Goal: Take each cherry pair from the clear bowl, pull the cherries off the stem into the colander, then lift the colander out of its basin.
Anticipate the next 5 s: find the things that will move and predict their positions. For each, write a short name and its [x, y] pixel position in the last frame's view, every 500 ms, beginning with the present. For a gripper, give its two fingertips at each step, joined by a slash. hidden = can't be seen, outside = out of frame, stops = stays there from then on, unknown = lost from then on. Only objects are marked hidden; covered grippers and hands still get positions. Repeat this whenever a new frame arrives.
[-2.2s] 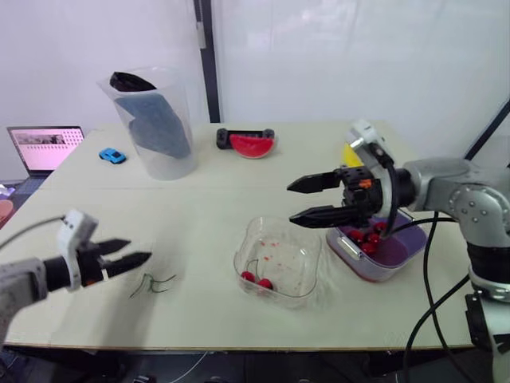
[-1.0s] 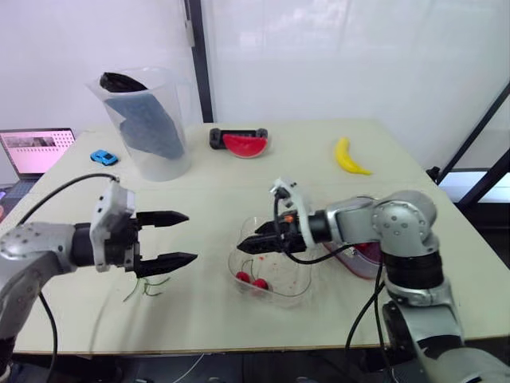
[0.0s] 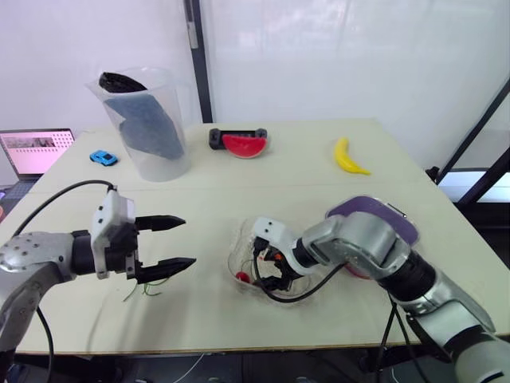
red cherry: [261, 284] [261, 281] [262, 274] [268, 249] [273, 223] [273, 202] [273, 196] [269, 194] [268, 196] [266, 198] [271, 205]
red cherry: [244, 278] [244, 278] [245, 273] [249, 250] [253, 227] [255, 210] [256, 208] [252, 207] [250, 210] [249, 210] [250, 215]
green forked cherry stem: [249, 266] [246, 265] [247, 260] [251, 236] [254, 211] [254, 195] [255, 193] [250, 192] [251, 195] [249, 196] [252, 201]
left gripper: [186, 222]/[197, 259] [189, 218]/[201, 255] [191, 211]/[203, 247] [194, 200]/[208, 234] [198, 190]/[213, 220] [223, 172]/[238, 199] [243, 170]/[256, 194] [255, 183]/[261, 196] [260, 189]/[261, 193] [258, 190]/[259, 193] [262, 195]/[262, 198]
right gripper: [261, 259]/[253, 284] [262, 270]/[257, 284] [264, 268]/[261, 281] [269, 241]/[265, 256] [275, 215]/[269, 231] [274, 194]/[269, 210] [275, 188]/[270, 205] [271, 186]/[267, 203] [272, 185]/[267, 207] [279, 176]/[270, 218] [286, 175]/[275, 209]

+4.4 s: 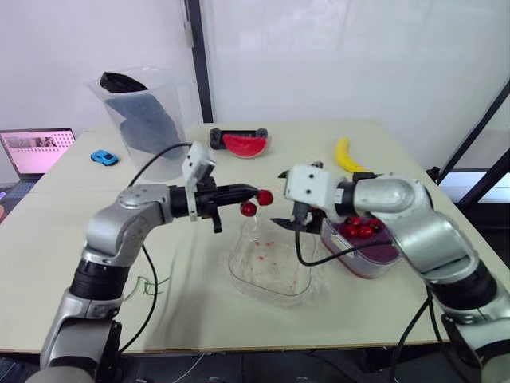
red cherry: [265, 197] [270, 204] [274, 207] [274, 206] [278, 210] [315, 208] [367, 209] [375, 231] [381, 244] [383, 245] [385, 245]
red cherry: [249, 209] [250, 214] [251, 217] [252, 218] [250, 220] [247, 217] [249, 212] [256, 206] [262, 203] [267, 207] [267, 209]
green forked cherry stem: [249, 195] [251, 200] [253, 203] [254, 204] [253, 205] [251, 204] [252, 199] [260, 193] [266, 190] [270, 193] [270, 194]
left gripper: [257, 189]/[258, 192] [261, 194]/[261, 197] [264, 197]/[264, 200] [265, 198]/[265, 201] [263, 199]/[263, 202] [259, 197]/[259, 200] [260, 192]/[260, 195] [267, 185]/[267, 188] [273, 182]/[273, 185] [278, 187]/[278, 190] [278, 188]/[278, 191]
right gripper: [277, 176]/[269, 219] [284, 175]/[274, 211] [279, 180]/[267, 212] [267, 193]/[257, 218] [278, 203]/[269, 220] [315, 201]/[306, 218] [361, 195]/[352, 213] [335, 185]/[326, 209] [306, 183]/[296, 209] [272, 195]/[260, 215] [265, 201]/[254, 216]

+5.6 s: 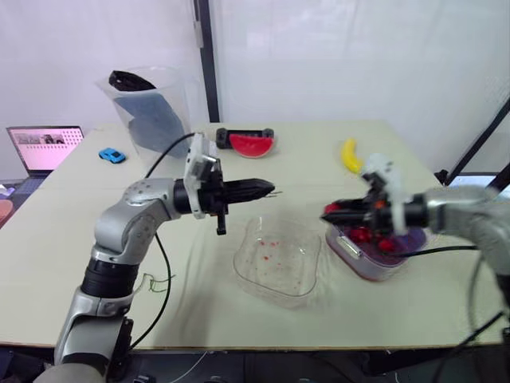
red cherry: [386, 245] [392, 244] [396, 243] [397, 243] [397, 244] [398, 246] [398, 246] [398, 246] [398, 246] hidden hidden
red cherry: [332, 211] [364, 243] [371, 258] [372, 260] [374, 260] [375, 260] [377, 260] [379, 259] [381, 259] hidden hidden
green forked cherry stem: [269, 194] [259, 197] [230, 198] [201, 230] [173, 268] [145, 307] [139, 314] stops
left gripper: [275, 186]/[275, 189] [264, 189]/[264, 192] [236, 190]/[236, 194] [210, 197]/[214, 205] [186, 205]/[196, 218] [161, 213]/[177, 231] [216, 191]/[223, 221] [260, 174]/[259, 209] [248, 164]/[251, 198] [233, 183]/[245, 215] [237, 179]/[251, 214]
right gripper: [331, 203]/[320, 217] [369, 213]/[358, 238] [347, 169]/[342, 200] [328, 166]/[325, 198] [314, 176]/[311, 209] [299, 187]/[298, 220] [363, 206]/[350, 237] [433, 233]/[407, 264] [449, 235]/[421, 263] [352, 233]/[339, 259] [352, 240]/[340, 258]

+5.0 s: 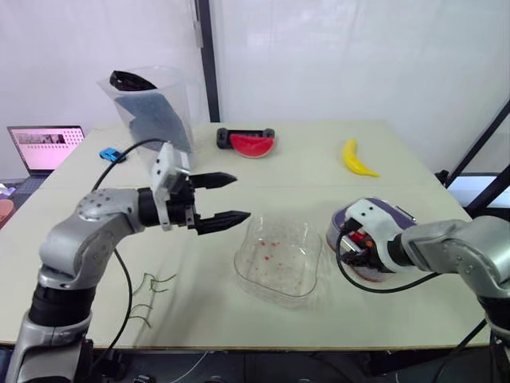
purple colander: [374, 236] [380, 230] [390, 221] [393, 214] [391, 219] [389, 211] [356, 199] [323, 186] [293, 180] [296, 193] [300, 194]
left gripper: [237, 179]/[251, 214] [250, 173]/[263, 209] [259, 169]/[272, 202] [263, 166]/[275, 199] [258, 164]/[271, 197] [251, 167]/[265, 200] [221, 183]/[239, 212] [191, 198]/[213, 224] [161, 211]/[190, 235] [151, 209]/[179, 234] [137, 201]/[163, 226]
right gripper: [352, 240]/[340, 258] [359, 242]/[351, 254] [371, 241]/[364, 251] [377, 236]/[371, 246] [376, 237]/[370, 247] [375, 229]/[368, 238] [348, 216]/[342, 226] [322, 204]/[316, 213] [297, 197]/[292, 207] [299, 203]/[291, 213] [324, 148]/[317, 175]

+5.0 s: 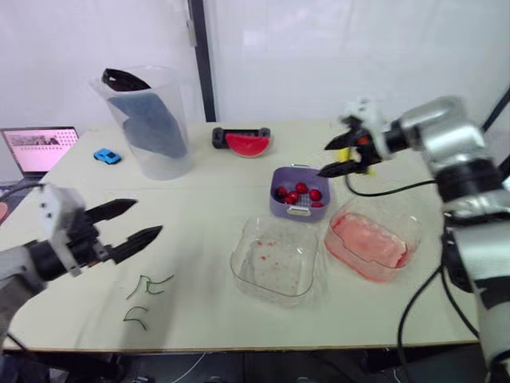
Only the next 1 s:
left gripper: [137, 201]/[163, 226] [160, 193]/[180, 215] [128, 222]/[149, 241]
right gripper: [324, 148]/[317, 175] [437, 191]/[412, 215] [482, 220]/[450, 239]

